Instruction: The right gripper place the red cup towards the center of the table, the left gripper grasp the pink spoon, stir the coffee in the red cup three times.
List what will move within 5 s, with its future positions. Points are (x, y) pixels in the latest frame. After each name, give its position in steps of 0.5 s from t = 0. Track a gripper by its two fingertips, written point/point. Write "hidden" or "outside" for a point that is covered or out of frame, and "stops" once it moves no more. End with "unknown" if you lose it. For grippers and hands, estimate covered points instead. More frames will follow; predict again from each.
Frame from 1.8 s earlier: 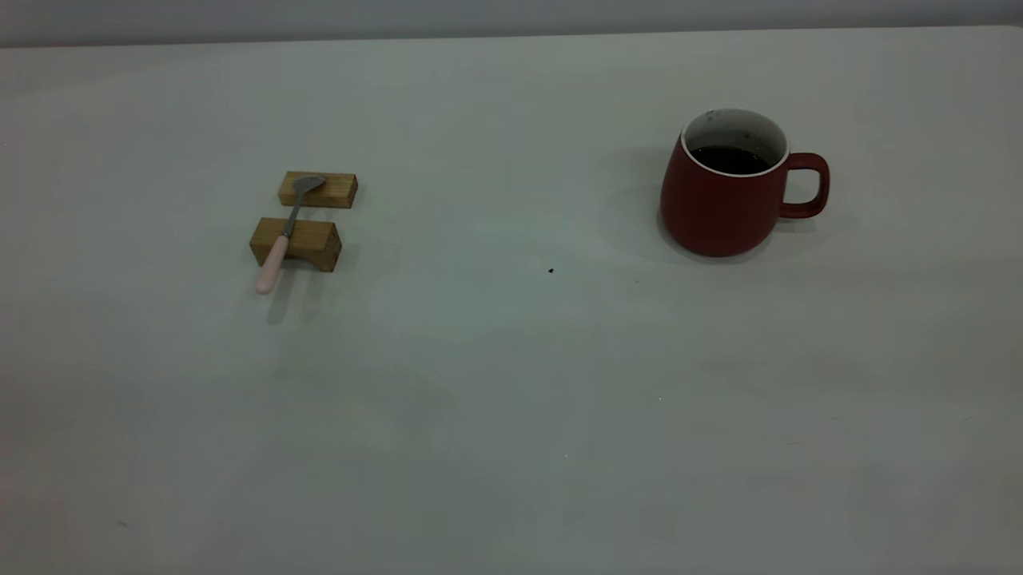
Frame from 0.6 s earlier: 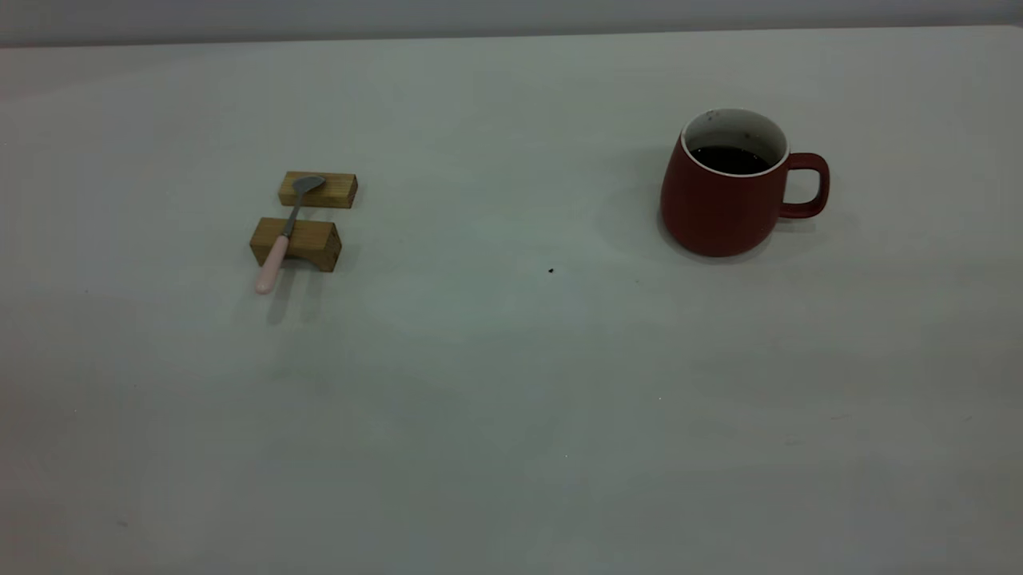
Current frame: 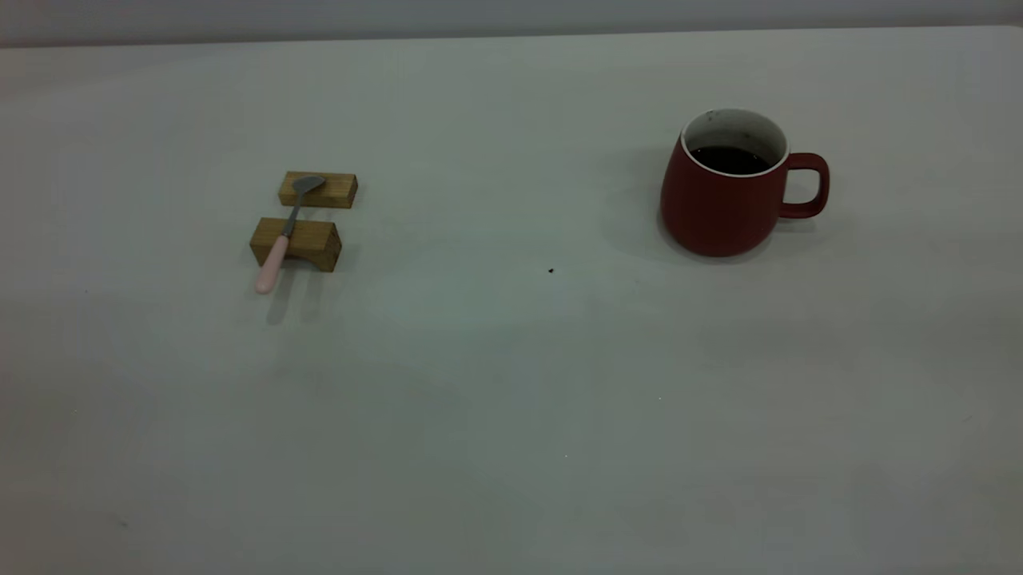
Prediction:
red cup: (735, 182) (735, 182) (735, 182) (735, 182) (735, 182) (665, 183) (580, 185) (545, 185) stops
robot's right gripper: outside outside (906, 93)/(955, 40) (860, 148)/(876, 105) (828, 180)/(836, 140) (749, 198)/(755, 158) (622, 206)/(627, 163) (599, 161)/(613, 121) outside outside outside

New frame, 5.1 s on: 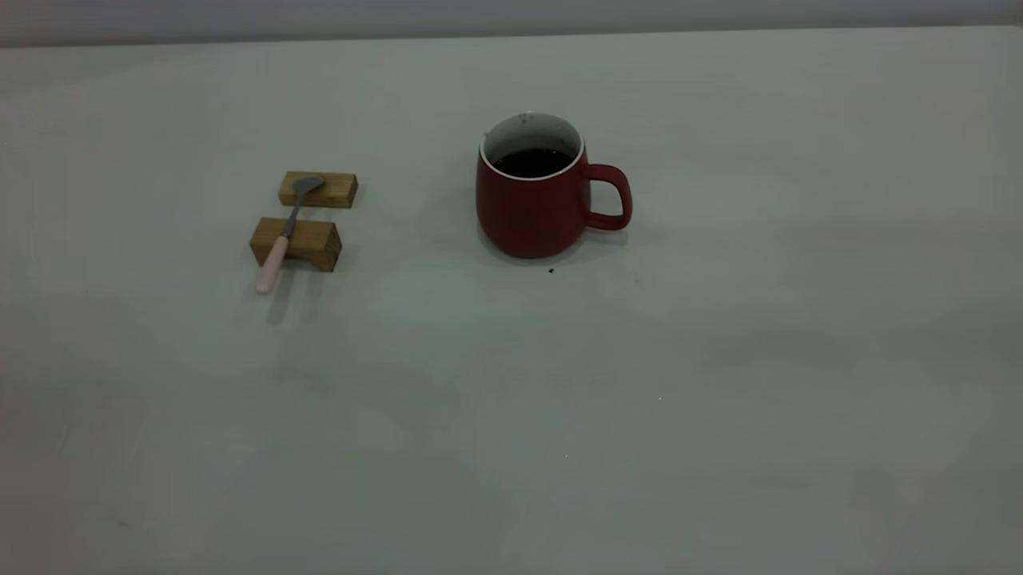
robot's left gripper: outside outside outside outside outside outside outside (23, 185)/(105, 179) (164, 222)/(231, 219) (210, 246)/(273, 243) (223, 270)/(285, 266)

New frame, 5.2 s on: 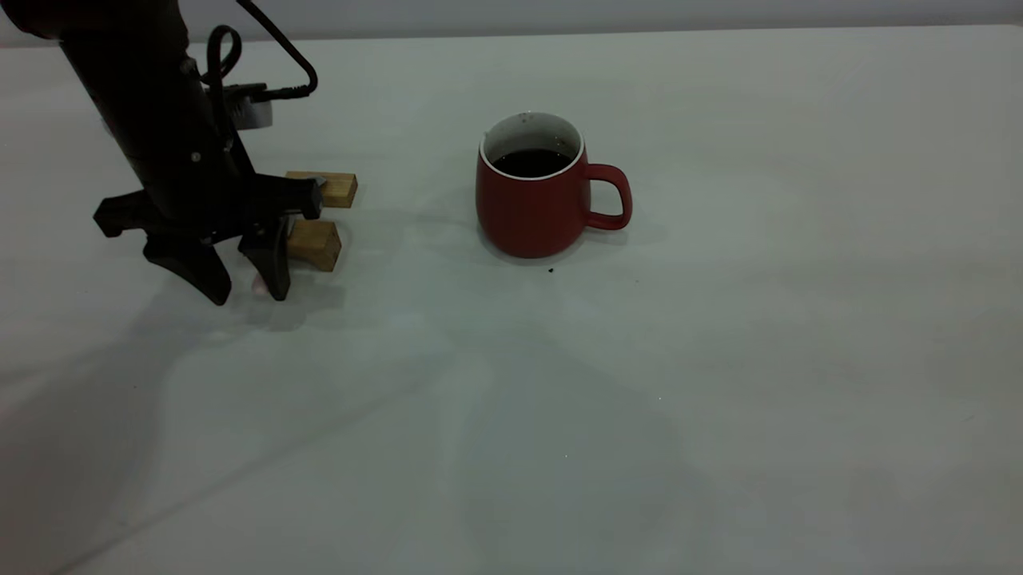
pink-handled spoon: (286, 233) (276, 228) (380, 88) (479, 20) (525, 51) (569, 96) (570, 105) (554, 107) (544, 124) (549, 136) (560, 130)
robot's left gripper: (225, 294)/(284, 291) (256, 276)/(276, 274) (447, 84)/(459, 61) outside outside (632, 56)/(624, 46) (596, 71)/(587, 63) (641, 91)/(633, 83) (596, 80)/(588, 72) (613, 105)/(607, 96) (580, 85)/(573, 75)

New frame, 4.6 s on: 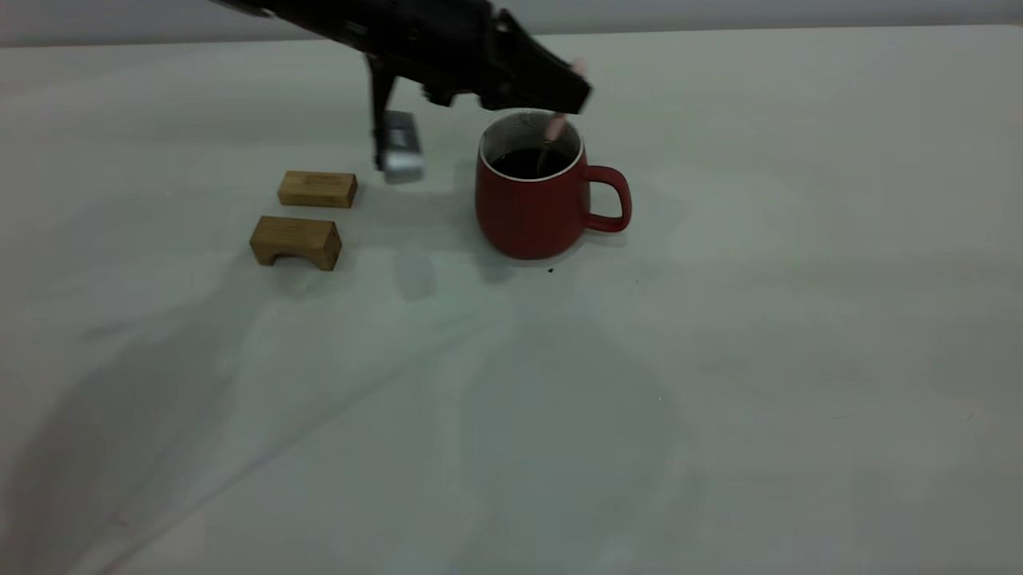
robot's left gripper: (581, 110)/(576, 103) (598, 88)/(592, 78) (607, 96)/(602, 86) (571, 149)/(581, 105) (320, 92)/(379, 66) outside outside outside outside outside outside

